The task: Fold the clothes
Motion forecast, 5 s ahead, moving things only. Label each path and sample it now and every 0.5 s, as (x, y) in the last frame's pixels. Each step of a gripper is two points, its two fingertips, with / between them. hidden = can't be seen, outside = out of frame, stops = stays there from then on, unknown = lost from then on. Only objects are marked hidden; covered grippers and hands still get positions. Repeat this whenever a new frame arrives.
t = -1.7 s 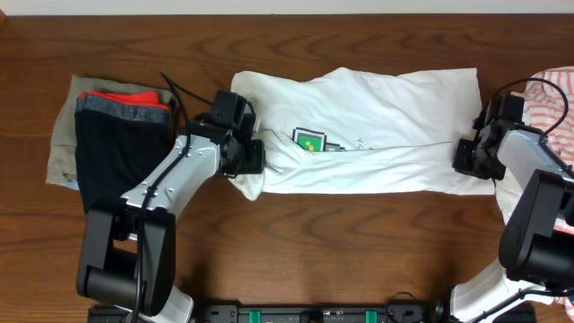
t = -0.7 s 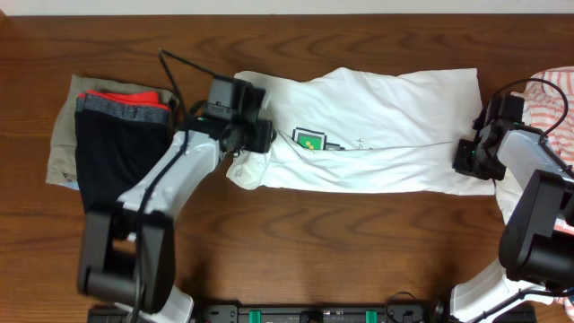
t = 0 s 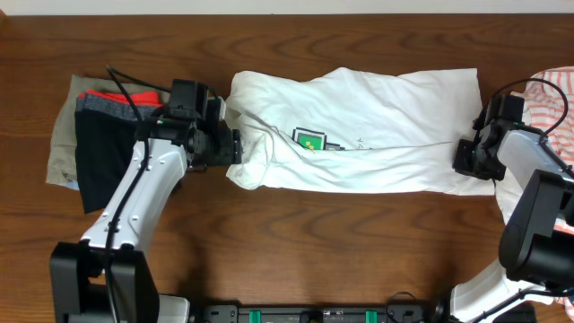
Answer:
robot's left gripper: (213, 152)/(243, 150) (228, 166)/(255, 161) (238, 170)/(239, 170) (192, 135)/(203, 135) (235, 168)/(253, 170) (236, 170)/(256, 176) (238, 174)/(241, 174) (193, 145)/(205, 148) (203, 156)/(222, 161) (223, 187)/(247, 188) (211, 185)/(234, 182)

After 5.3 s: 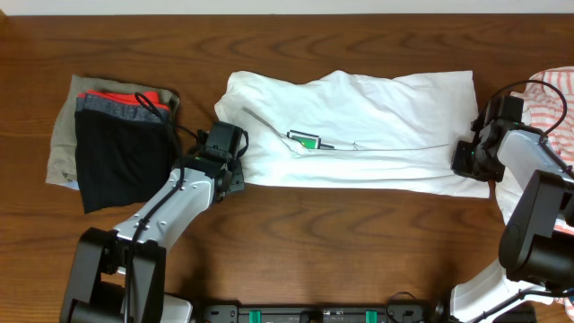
white T-shirt with green print: (353, 133) (353, 133) (352, 132) (352, 134) (352, 134) (352, 134) (347, 143) (340, 162) (340, 163) (341, 164) (344, 171)
robot's left gripper: (211, 179)/(234, 176) (217, 178)/(228, 176) (185, 166)/(195, 166) (179, 153)/(194, 154) (220, 131)/(234, 133) (239, 144)/(252, 146) (236, 178)/(251, 181) (228, 210)/(244, 212) (212, 159)/(240, 165) (201, 159)/(231, 161) (200, 159)/(230, 161)
robot's right gripper: (461, 170)/(467, 172) (461, 171)/(467, 172) (461, 171)/(467, 172) (461, 170)/(467, 172) (470, 143)/(476, 144) (466, 145)/(473, 147) (451, 176)/(462, 179) (455, 201)/(459, 202) (477, 153)/(484, 157) (456, 151)/(462, 153) (462, 193)/(466, 195)

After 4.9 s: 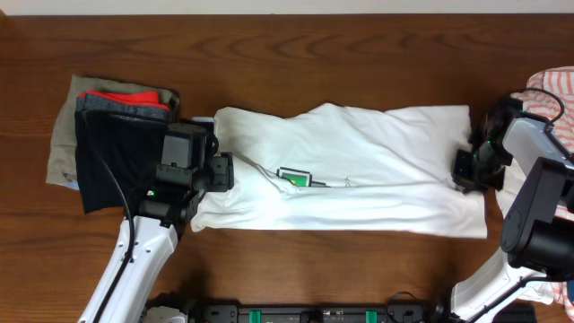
robot's left gripper: (200, 159)/(230, 160) (201, 141)/(236, 142) (204, 106)/(234, 103) (210, 115)/(236, 110) (233, 105)/(237, 104) (239, 107)/(242, 107) (239, 108)/(242, 107) (239, 108)/(241, 107) (237, 104)/(237, 104) (235, 124)/(235, 124) (218, 131)/(222, 130)
robot's right gripper: (458, 189)/(463, 190) (463, 176)/(472, 180) (469, 129)/(487, 135) (468, 131)/(485, 137) (468, 133)/(484, 139) (472, 105)/(490, 110) (455, 110)/(477, 115) (460, 114)/(460, 114) (489, 105)/(489, 105) (480, 127)/(480, 127) (502, 148)/(503, 148)

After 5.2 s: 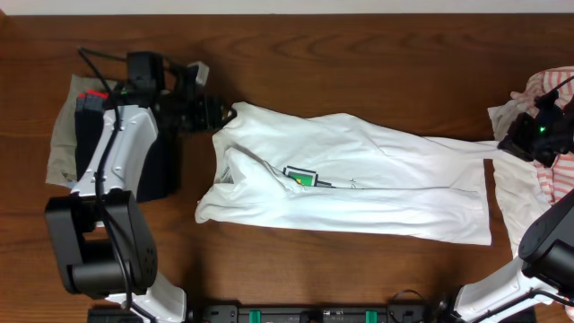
robot's left gripper: (217, 113)/(236, 111) (221, 102)/(241, 99) (245, 104)/(247, 104) (239, 107)/(239, 107) (231, 133)/(232, 132) (217, 153)/(218, 152) (212, 142)/(219, 140) (211, 140)/(219, 137) (212, 141)/(219, 139) stops
robot's right gripper: (500, 145)/(501, 145) (497, 144)/(497, 144) (497, 145)/(497, 145) (497, 145)/(497, 145) (499, 152)/(499, 152) (507, 161)/(511, 163) (495, 156)/(501, 160) (481, 162)/(487, 166) (481, 159)/(481, 159) (486, 153)/(486, 153) (485, 155)/(485, 155)

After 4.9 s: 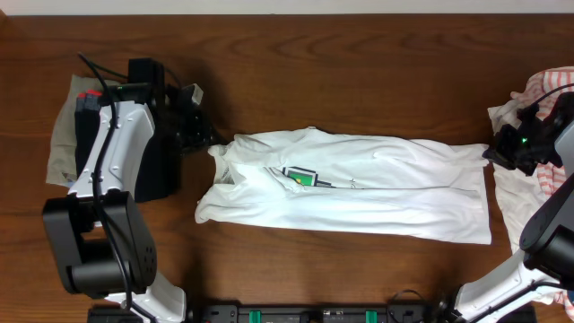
white T-shirt with green print: (346, 185) (346, 185) (346, 185) (346, 185) (346, 185) (346, 187) (345, 193) (348, 200) stops
robot's left gripper: (210, 142)/(221, 139) (211, 143)/(228, 138) (226, 137)/(244, 135) (234, 142)/(251, 140) (246, 145)/(247, 145) (233, 143)/(234, 143) (234, 171)/(235, 171) (228, 193)/(229, 193) (220, 196)/(226, 195) (223, 126)/(228, 126) (263, 141)/(268, 141)
robot's right gripper: (485, 154)/(485, 154) (485, 155)/(485, 155) (484, 156)/(484, 156) (484, 156)/(484, 156) (484, 156)/(484, 156) (482, 167)/(482, 167) (497, 177)/(497, 177) (505, 193)/(505, 193) (510, 197)/(513, 199) (501, 194)/(504, 197) (480, 175)/(484, 178)

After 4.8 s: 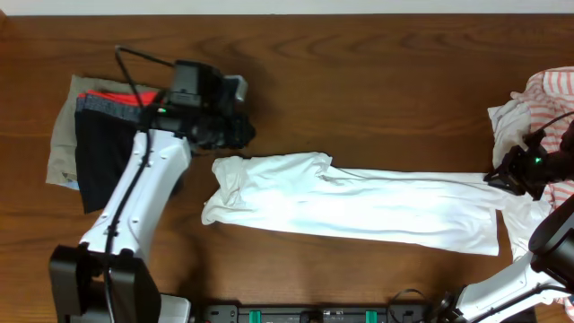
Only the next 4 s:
robot's left gripper: (251, 132)/(256, 132) (266, 166)/(271, 166) (261, 179)/(268, 179) (259, 164)/(268, 163) (260, 149)/(271, 148) (247, 159)/(268, 158) (243, 162)/(264, 161) (256, 169)/(273, 169) (251, 167)/(260, 168)
robot's right gripper: (485, 178)/(488, 181) (465, 186)/(469, 189) (461, 189)/(464, 192) (455, 181)/(458, 183) stops

